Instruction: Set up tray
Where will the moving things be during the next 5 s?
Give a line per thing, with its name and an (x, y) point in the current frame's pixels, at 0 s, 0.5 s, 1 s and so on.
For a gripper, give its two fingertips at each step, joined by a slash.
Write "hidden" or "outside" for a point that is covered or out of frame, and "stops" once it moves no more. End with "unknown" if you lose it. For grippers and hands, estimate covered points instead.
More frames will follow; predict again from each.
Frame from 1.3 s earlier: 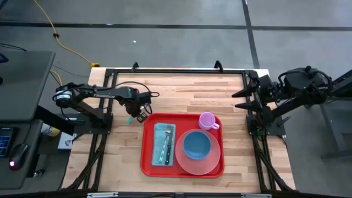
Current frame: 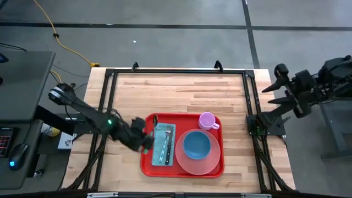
teal-handled spoon: (150, 138) (158, 143) (163, 145) (163, 145) (162, 146) stops
robot's left gripper: (150, 137)/(151, 138) (157, 142)/(158, 142) (156, 145)/(157, 146) (158, 148)/(159, 148) (157, 148)/(160, 149) (155, 149)/(162, 151) (156, 140)/(163, 143) (148, 109)/(156, 113) (128, 92)/(134, 98) (123, 99)/(127, 106) (132, 114)/(135, 120)
robot's right gripper: (263, 103)/(258, 95) (265, 105)/(260, 97) (265, 106)/(260, 97) (266, 107)/(261, 98) (266, 108)/(261, 99) (266, 108)/(261, 99) (266, 108)/(261, 99) (281, 95)/(275, 87) (300, 76)/(296, 68) (316, 82)/(312, 72) (288, 90)/(284, 83)

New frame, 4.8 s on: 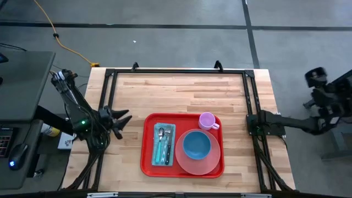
robot's left gripper: (129, 110)/(132, 116) (151, 123)/(152, 131) (147, 111)/(149, 117) (140, 109)/(141, 113) stops
robot's right gripper: (312, 87)/(308, 78) (270, 95)/(267, 87) (257, 108)/(252, 100) (253, 114)/(248, 106) (246, 112)/(242, 105) (232, 109)/(230, 103) (232, 105)/(230, 100) stops

